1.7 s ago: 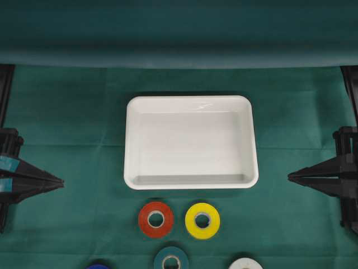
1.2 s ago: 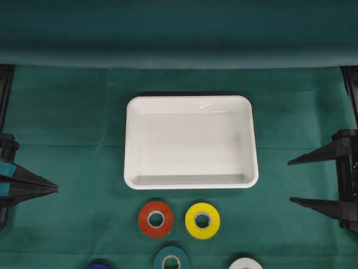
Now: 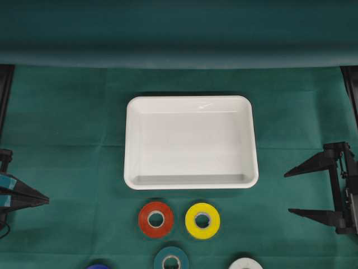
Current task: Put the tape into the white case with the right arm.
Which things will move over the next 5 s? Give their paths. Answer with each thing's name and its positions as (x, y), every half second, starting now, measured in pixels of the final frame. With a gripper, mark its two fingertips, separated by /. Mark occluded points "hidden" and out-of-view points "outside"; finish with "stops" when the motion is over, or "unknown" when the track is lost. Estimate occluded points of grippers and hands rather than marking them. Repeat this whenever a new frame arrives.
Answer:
right gripper: (284, 176)/(288, 210) (290, 186)/(296, 220) (296, 196)/(305, 230) (289, 201)/(299, 235) (259, 215)/(270, 248) (205, 235)/(216, 268) (190, 245)/(200, 267) (174, 254)/(184, 267) (170, 258)/(179, 268) (168, 261)/(176, 268) (166, 265)/(171, 268)

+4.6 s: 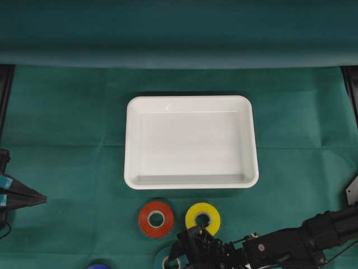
teal tape roll: (171, 263) (172, 265) (172, 265) (166, 261) (169, 216) (177, 174) (184, 159) (186, 164) stops
right gripper: (167, 262)/(176, 268) (166, 266)/(169, 268) (166, 266)/(169, 268) (165, 266)/(168, 268) (169, 220)/(171, 226) (177, 178)/(178, 186) (184, 162)/(185, 170) (189, 163)/(189, 175) (202, 150)/(204, 177) (243, 157)/(245, 189) (281, 163)/(281, 194)

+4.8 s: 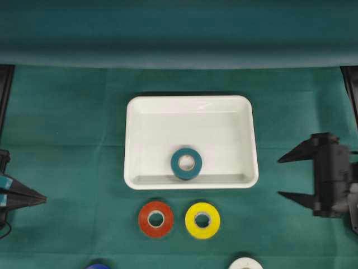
white tape roll: (246, 268) (246, 268) (246, 268) (246, 268) (246, 268) (246, 268) (246, 268) (246, 268) (241, 268) (238, 268) (229, 249)
right gripper: (277, 161)/(277, 192) (287, 167)/(287, 197) (289, 204)/(298, 236) (284, 214)/(295, 246) (257, 231)/(270, 258) (234, 246)/(248, 268) (231, 249)/(245, 268) (228, 251)/(241, 268) (229, 260)/(235, 268) (226, 260)/(232, 268) (221, 238)/(225, 248)

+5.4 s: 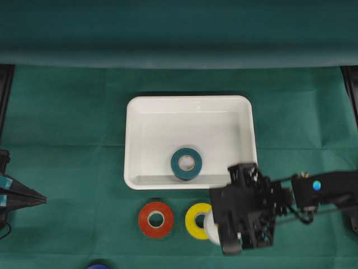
white tape roll: (222, 226) (222, 166) (222, 133) (223, 126) (220, 127) stops
right gripper: (216, 215)/(219, 225) (219, 154)/(219, 164) (220, 121)/(220, 130) (222, 113)/(222, 124) (221, 103)/(218, 127) (256, 111)/(251, 139) (298, 130)/(293, 156) (292, 156)/(292, 185) (289, 182)/(294, 211) (271, 185)/(275, 215) (237, 192)/(243, 222)

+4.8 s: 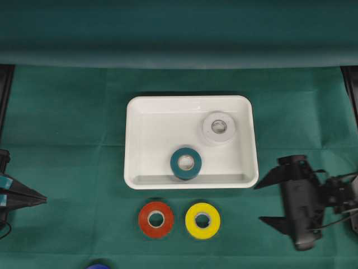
red tape roll: (156, 220) (156, 220) (156, 220) (156, 220) (156, 220) (155, 222) (154, 223) (153, 213) (153, 188) (153, 163) (155, 147)
right gripper: (254, 188)/(258, 218) (201, 201)/(208, 232) (164, 217)/(173, 247) (156, 221)/(165, 250) (155, 223)/(163, 247) (153, 224)/(159, 242) (151, 225)/(156, 238) (150, 215)/(153, 225) (151, 190)/(153, 200) (152, 165)/(153, 175) (154, 149)/(155, 160)

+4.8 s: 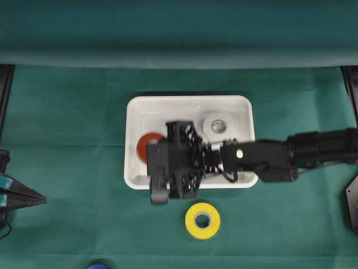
red tape roll: (153, 149) (156, 145) (159, 142) stops
right gripper: (152, 151)/(153, 161) (155, 146)/(157, 159) (159, 141)/(160, 158) (180, 136)/(181, 160) (225, 139)/(225, 169) (255, 153)/(256, 184) (269, 170)/(273, 201) (277, 185)/(283, 217) (259, 193)/(266, 225) (231, 206)/(240, 236) (204, 214)/(214, 245)

